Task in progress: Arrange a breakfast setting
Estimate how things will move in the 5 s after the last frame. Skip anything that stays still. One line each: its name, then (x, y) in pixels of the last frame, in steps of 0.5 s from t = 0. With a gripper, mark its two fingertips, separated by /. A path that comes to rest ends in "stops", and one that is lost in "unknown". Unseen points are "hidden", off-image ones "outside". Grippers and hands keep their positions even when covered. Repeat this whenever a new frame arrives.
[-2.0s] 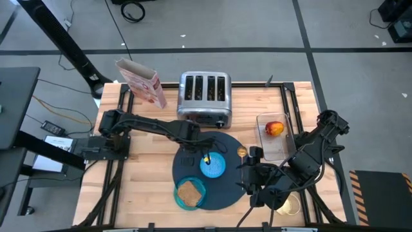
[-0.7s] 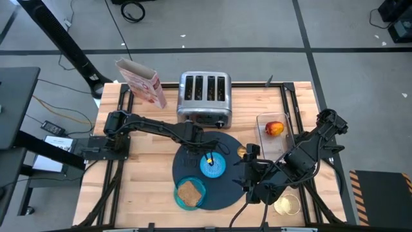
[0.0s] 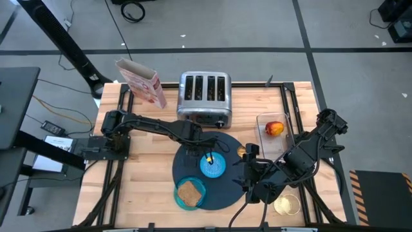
copper cup: hidden (195, 139) (195, 139) hidden hidden hidden hidden hidden hidden (226, 137) (228, 137)
robot's left gripper: (195, 145)/(195, 150) (184, 136)/(184, 143) (164, 121)/(165, 128) (156, 112)/(157, 119) stops
robot's right gripper: (232, 180)/(232, 165) (227, 173)/(224, 160) (199, 163)/(195, 152) (195, 151)/(194, 143) (199, 152)/(197, 146) (198, 151)/(198, 147) (200, 148)/(200, 148) (210, 143)/(211, 143) (219, 139)/(219, 138) stops

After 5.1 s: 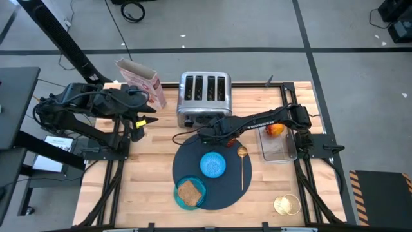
robot's right gripper: (219, 138)/(221, 138) (219, 138)/(222, 136) (218, 132)/(224, 128) (239, 139)/(244, 130) (268, 147)/(269, 138) (270, 145)/(270, 136) (263, 137)/(262, 129) (265, 134)/(264, 127) (266, 134)/(264, 129) (266, 132)/(265, 130) (265, 131)/(265, 130)

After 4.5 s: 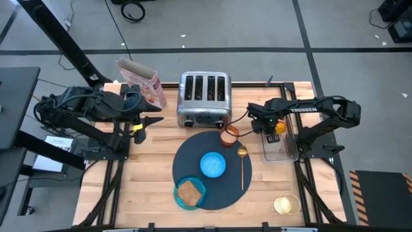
red-yellow apple: (276, 127) (277, 127) (277, 127) (277, 130) (263, 138) (230, 150) (199, 144) (191, 143) stops
robot's left gripper: (162, 110)/(163, 118) (162, 111)/(163, 118) (162, 111)/(163, 119) (162, 112)/(163, 120) (162, 119)/(162, 127) (161, 123)/(161, 132) (161, 125)/(160, 133) (161, 124)/(161, 132) (161, 123)/(161, 132) (161, 123)/(161, 132) (159, 116)/(159, 124)
robot's right gripper: (266, 132)/(265, 130) (265, 131)/(265, 130) (267, 127)/(267, 126) (272, 130)/(272, 129) (258, 139)/(258, 138) (222, 146)/(222, 146) (193, 140)/(193, 140) (184, 139)/(184, 139) (183, 142)/(183, 141) (183, 142)/(183, 140) (182, 141)/(183, 137)

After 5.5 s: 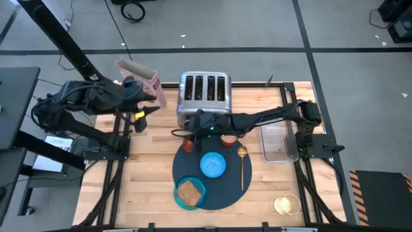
pink cereal box: (142, 83) (142, 83) (142, 83) (142, 83) (142, 90) (140, 101) (139, 113) (138, 131) (142, 115) (144, 111) (147, 110)
robot's left gripper: (157, 99)/(160, 107) (148, 79)/(153, 89) (146, 73)/(147, 82) (148, 78)/(148, 85) (154, 84)/(154, 85) (150, 92)/(150, 92) (148, 107)/(148, 107) (139, 121)/(139, 121) (128, 105)/(128, 105) (129, 103)/(129, 103) (130, 101)/(130, 101)
robot's right gripper: (181, 135)/(183, 128) (195, 122)/(196, 113) (216, 120)/(217, 111) (224, 105)/(225, 96) (224, 97)/(226, 88) (225, 97)/(227, 88) (221, 106)/(223, 94) (211, 131)/(213, 118) (195, 127)/(197, 115) (187, 121)/(187, 109) (181, 122)/(177, 107)

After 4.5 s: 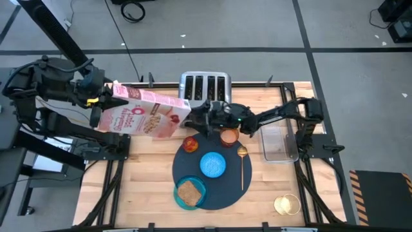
pink cereal box: (144, 111) (147, 110) (150, 109) (156, 108) (171, 108) (186, 108) (210, 110) (239, 133) (257, 159) (267, 172) (264, 169)
robot's left gripper: (129, 103)/(129, 103) (130, 101)/(130, 101) (135, 99)/(135, 99) (138, 98)/(138, 99) (125, 88)/(125, 93) (113, 79)/(113, 89) (135, 83)/(137, 93) (163, 82)/(165, 91) (170, 83)/(173, 90) (175, 83)/(179, 91) (187, 92)/(190, 99)
robot's right gripper: (187, 121)/(187, 109) (181, 122)/(177, 107) (179, 113)/(176, 100) (178, 111)/(176, 103) (180, 111)/(178, 104) (199, 107)/(195, 100) (236, 109)/(232, 102) (271, 119)/(264, 112) (283, 144)/(273, 139) (292, 158)/(282, 152) (288, 157)/(280, 151)

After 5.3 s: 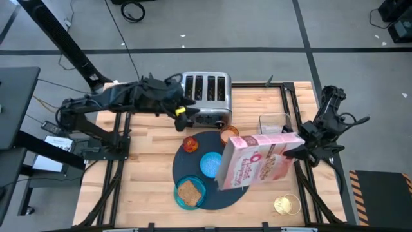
pink cereal box: (258, 160) (256, 153) (253, 148) (252, 149) (250, 150) (245, 152) (241, 154) (236, 155) (236, 155) (236, 159) (236, 159)
robot's left gripper: (196, 103)/(199, 110) (201, 113)/(204, 122) (200, 129)/(203, 137) (200, 137)/(203, 145) (199, 140)/(202, 148) (196, 142)/(199, 150) (193, 143)/(196, 151) (191, 141)/(194, 149) stops
robot's right gripper: (283, 154)/(276, 147) (273, 149)/(270, 142) (272, 146)/(270, 139) (271, 149)/(268, 141) (266, 150)/(264, 142) (261, 151)/(259, 143) (257, 154)/(255, 145) (255, 155)/(252, 146) stops

